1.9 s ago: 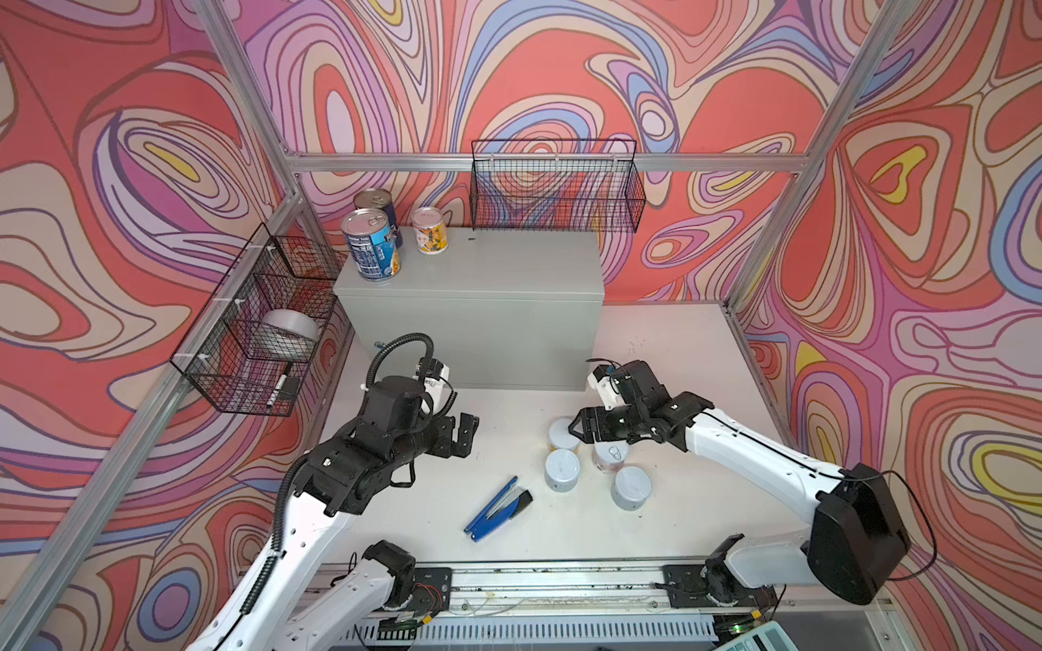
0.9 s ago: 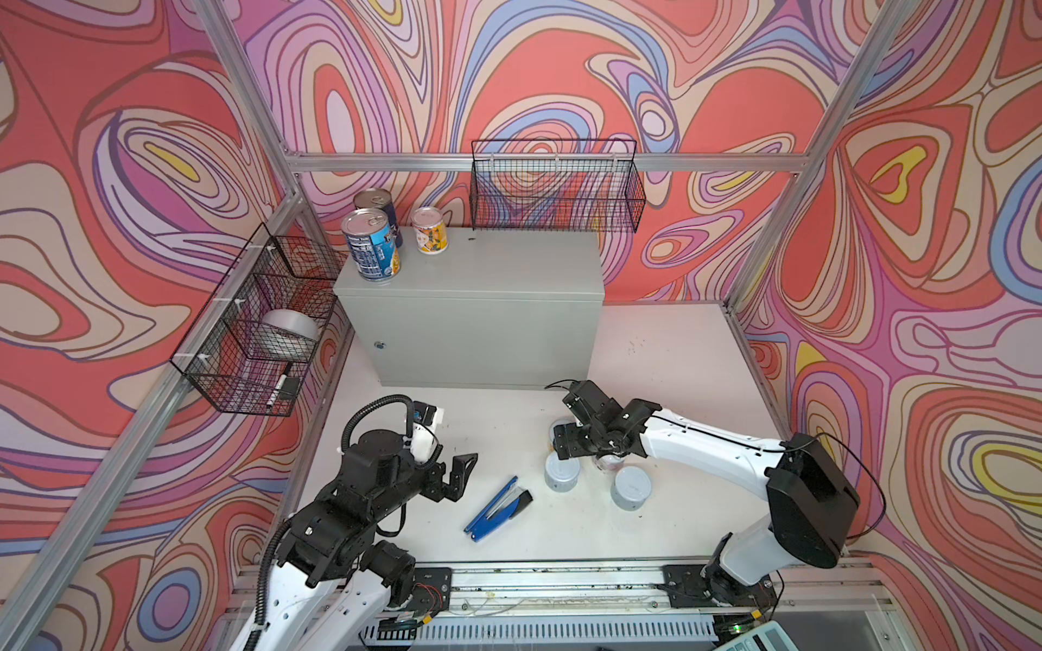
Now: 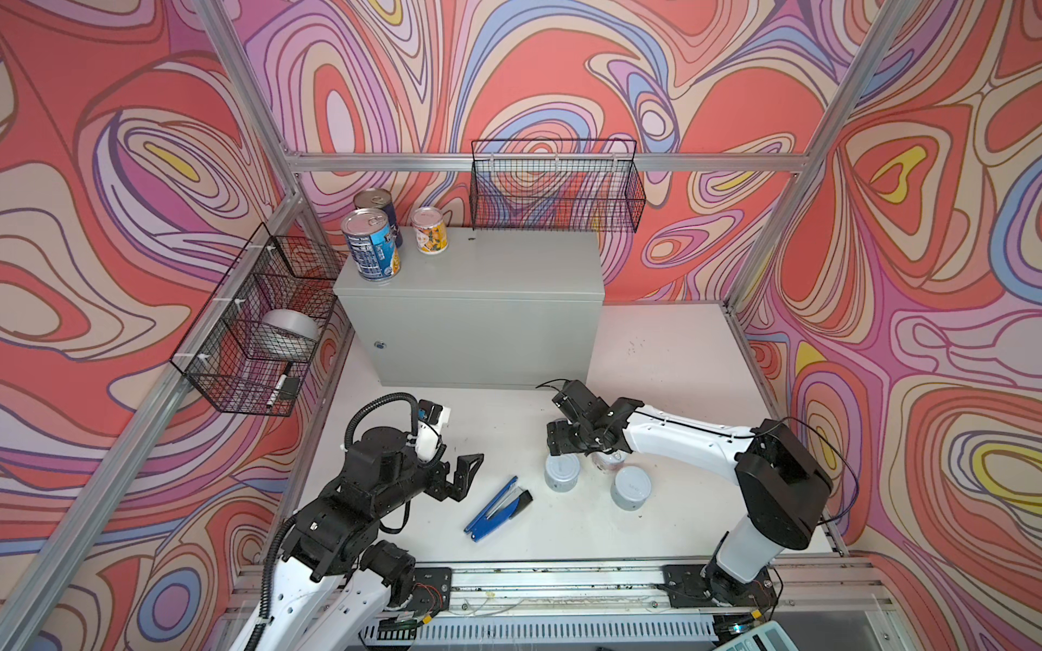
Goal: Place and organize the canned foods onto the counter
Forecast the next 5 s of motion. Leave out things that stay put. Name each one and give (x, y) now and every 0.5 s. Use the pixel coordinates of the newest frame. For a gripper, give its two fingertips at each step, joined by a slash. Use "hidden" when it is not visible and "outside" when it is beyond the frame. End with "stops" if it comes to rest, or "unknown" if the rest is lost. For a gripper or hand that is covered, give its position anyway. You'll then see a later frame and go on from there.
robot's left gripper: (443, 439)/(482, 457) (443, 439)/(482, 457) (442, 438)/(482, 456) (441, 438)/(481, 455) (441, 438)/(481, 455) (445, 440)/(484, 458) (457, 445)/(494, 460) (479, 432)/(512, 439) (517, 442)/(548, 464) (541, 436)/(569, 467) (560, 428)/(583, 465)
robot's right gripper: (549, 442)/(580, 438) (547, 436)/(578, 433) (544, 433)/(576, 429) (544, 433)/(574, 429) (540, 423)/(570, 420) (539, 415)/(569, 414) (549, 426)/(578, 422) (558, 442)/(585, 437) stops

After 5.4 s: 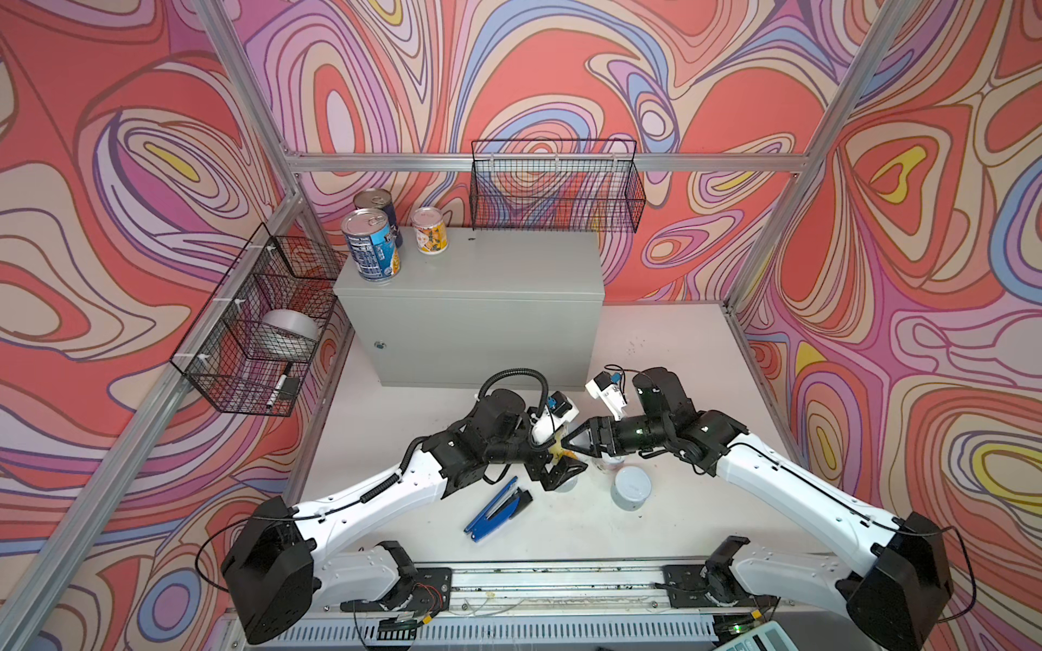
yellow can with white lid: (565, 441) (565, 441) (567, 439) (567, 437) (566, 436) (562, 434) (557, 427) (538, 402) (510, 356) (484, 280) (455, 246)
robot's left gripper: (564, 430)/(586, 468) (568, 428)/(588, 464) (569, 430)/(586, 464) (571, 432)/(586, 461) (570, 429)/(589, 454) (560, 424)/(582, 445) (548, 416)/(572, 436) (529, 393)/(559, 410) (490, 345)/(527, 358) (464, 269)/(505, 277) (436, 247)/(477, 251)
robot's right gripper: (563, 443)/(581, 443) (565, 442)/(581, 444) (565, 438)/(580, 441) (565, 439)/(581, 442) (565, 434)/(581, 437) (571, 434)/(588, 435) (589, 432)/(606, 431) (595, 431)/(613, 431) (594, 423)/(612, 420) (600, 426)/(618, 420) (600, 433)/(619, 427)

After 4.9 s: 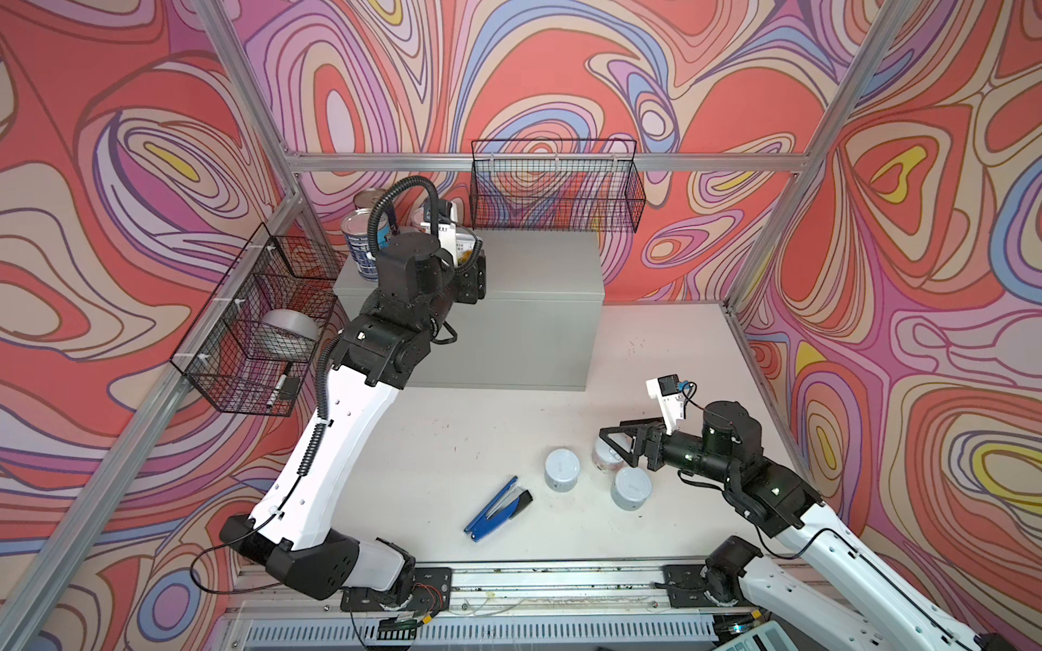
yellow can with white lid: (459, 247) (451, 245) (446, 243) (440, 245) (431, 251) stops
robot's left gripper: (440, 248)/(481, 253) (429, 244)/(469, 248) (425, 245)/(462, 248) (419, 247)/(454, 249) (414, 245)/(449, 246) (400, 248)/(448, 244) (398, 260)/(447, 257) (390, 285)/(439, 279) (393, 318)/(441, 310) (400, 346)/(445, 335) (450, 385)/(494, 384)
robot's right gripper: (601, 432)/(620, 426) (598, 430)/(617, 424) (600, 433)/(618, 427) (602, 438)/(621, 432) (600, 439)/(619, 433) (601, 439)/(620, 434) (595, 437)/(615, 433) (594, 439)/(618, 437) (592, 446)/(619, 443) (579, 457)/(606, 453) (563, 471)/(592, 465)

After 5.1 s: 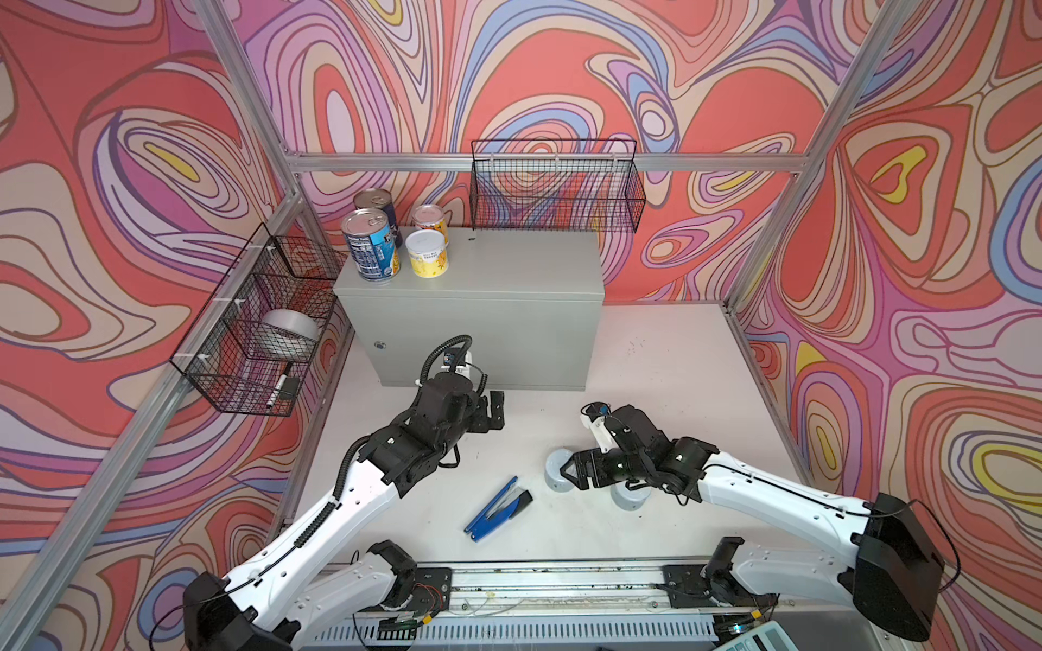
robot's left gripper: (458, 393)/(502, 395) (461, 433)/(502, 432) (460, 436)/(501, 434) (460, 440)/(500, 437) (456, 441)/(496, 438) (456, 445)/(496, 441) (473, 440)/(511, 443) (496, 446)/(533, 462) (529, 447)/(561, 479) (550, 440)/(578, 477) (559, 442)/(583, 478)
robot's right gripper: (562, 472)/(591, 465) (548, 476)/(579, 467) (543, 471)/(576, 460) (542, 477)/(575, 463) (548, 471)/(580, 458) (547, 468)/(577, 456) (547, 469)/(577, 458) (547, 460)/(577, 451) (557, 446)/(586, 440) (556, 463)/(580, 455) (557, 463)/(579, 455)

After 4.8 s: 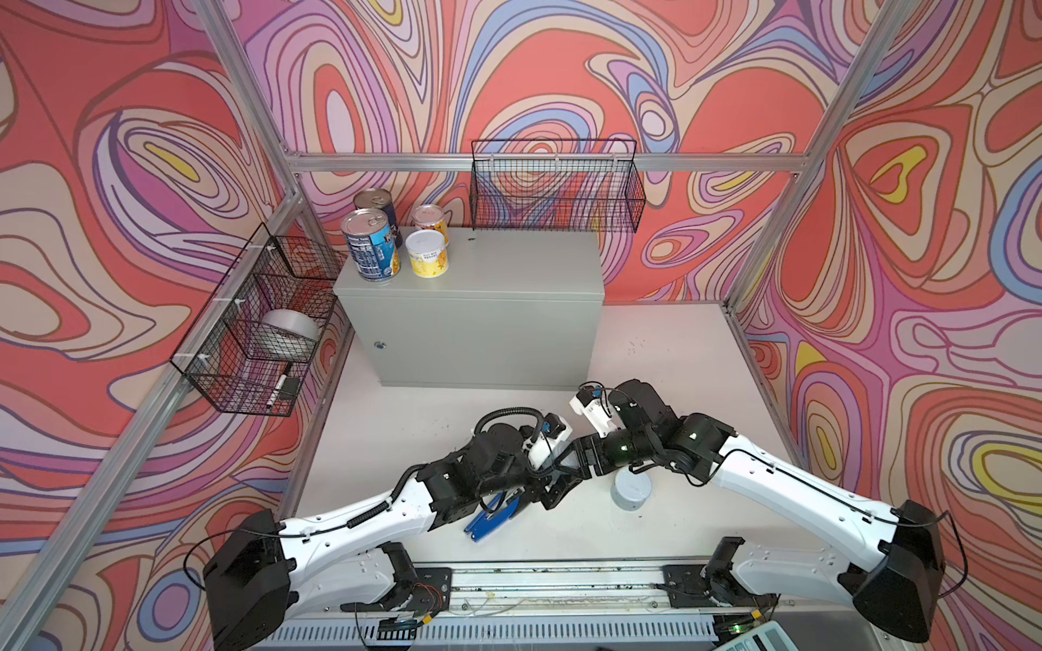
pale blue can with white lid: (568, 461) (567, 457) (564, 456) (563, 454) (563, 454) (558, 442) (556, 417) (554, 360) (540, 302) (513, 272) (504, 264)
robot's left gripper: (556, 442)/(582, 478) (561, 439)/(585, 474) (559, 437)/(582, 472) (560, 438)/(582, 471) (564, 441)/(583, 471) (552, 429)/(576, 455) (539, 407)/(568, 428) (552, 360)/(585, 382) (514, 288)/(550, 302) (481, 254)/(518, 262) (485, 258)/(519, 266)
robot's right gripper: (555, 465)/(578, 457) (556, 460)/(577, 452) (561, 458)/(581, 452) (562, 454)/(582, 449) (564, 454)/(583, 450) (567, 450)/(589, 443) (582, 449)/(598, 435) (593, 449)/(601, 431) (604, 451)/(612, 433) stops

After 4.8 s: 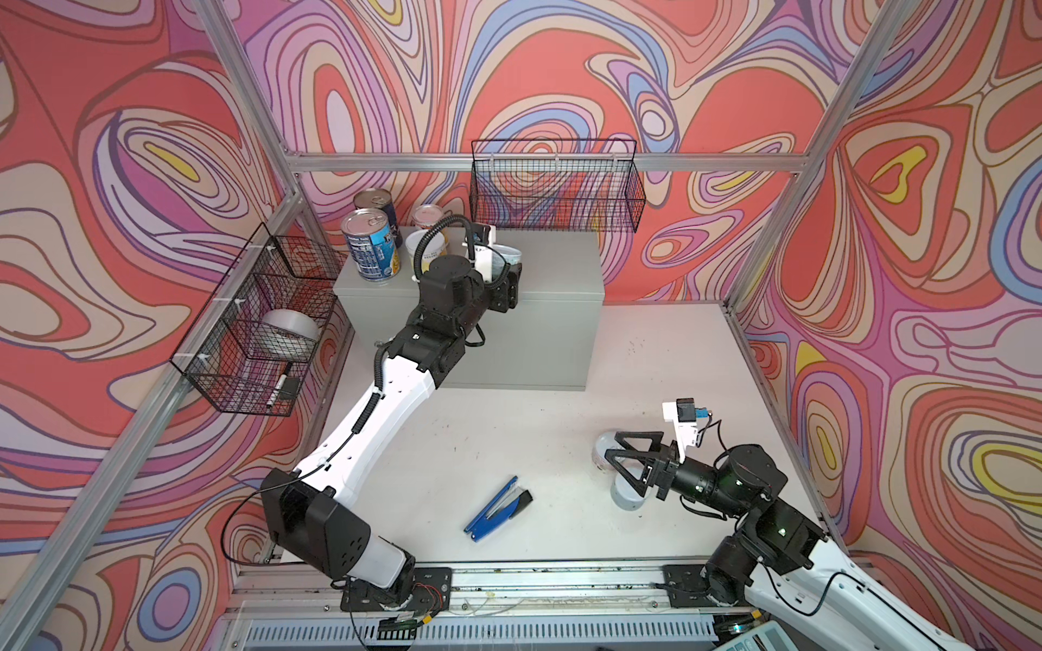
pale blue can with white lid: (503, 267) (504, 260) (503, 256) (496, 249) (492, 245) (490, 244) (493, 245) (500, 247) stops
robot's left gripper: (484, 258)/(519, 265) (487, 251)/(521, 258) (489, 245)/(522, 252) (478, 239)/(512, 244) (470, 234)/(504, 237) (466, 233)/(511, 236) (472, 234)/(517, 238) (474, 230)/(522, 237) (479, 234)/(529, 243) (478, 238)/(530, 250) (473, 278)/(523, 284)
robot's right gripper: (606, 452)/(615, 436) (605, 452)/(617, 438) (609, 453)/(622, 440) (614, 455)/(629, 444) (618, 455)/(635, 446) (620, 455)/(637, 447) (619, 455)/(637, 448) (618, 455)/(636, 448) (618, 455)/(636, 448) (632, 444)/(659, 438) (640, 433)/(679, 432)

